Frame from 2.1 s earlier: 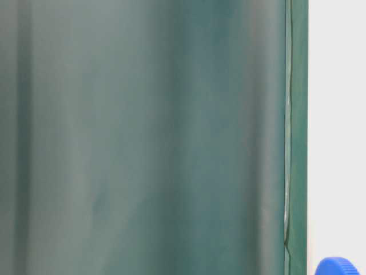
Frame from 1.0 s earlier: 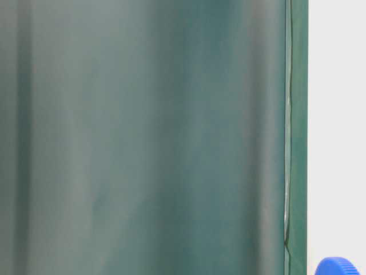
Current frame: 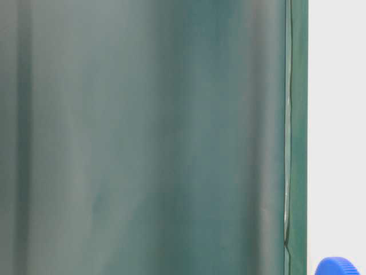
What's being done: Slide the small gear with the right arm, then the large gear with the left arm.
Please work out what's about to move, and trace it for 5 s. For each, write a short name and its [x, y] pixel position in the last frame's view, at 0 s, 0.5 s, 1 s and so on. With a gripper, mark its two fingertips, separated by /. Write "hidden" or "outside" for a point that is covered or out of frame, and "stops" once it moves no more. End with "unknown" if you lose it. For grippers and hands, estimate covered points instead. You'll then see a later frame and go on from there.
small blue gear: hidden hidden hidden hidden hidden [338, 140] [343, 192] [346, 221] [346, 218] [344, 180] [339, 70]
right gripper: outside outside outside outside outside [320, 143]/[321, 137] [326, 195]/[328, 189] [329, 225]/[331, 219] [330, 222]/[331, 217] [328, 183]/[329, 178] [321, 93]/[323, 88]

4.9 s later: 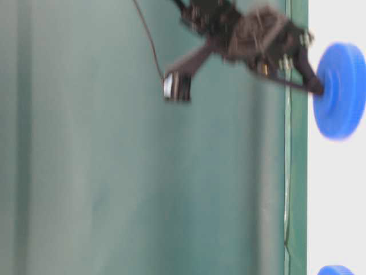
small blue gear: [340, 91] [336, 10] hidden hidden hidden hidden hidden hidden hidden hidden hidden

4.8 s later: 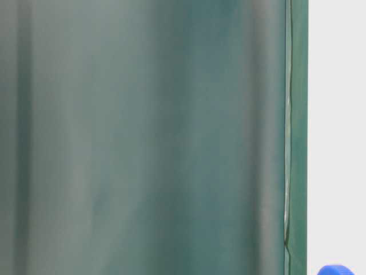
large blue gear: [335, 271] [336, 266] [335, 204] [338, 90] [340, 33] [340, 27] [339, 75] [338, 156] [338, 237] [336, 266] [336, 269]
left gripper: outside outside [316, 163]/[317, 168] [320, 83]/[321, 88] [323, 20]/[325, 25] [324, 14]/[325, 19] [322, 64]/[324, 69] [319, 151]/[320, 156] [319, 216]/[320, 221] outside outside

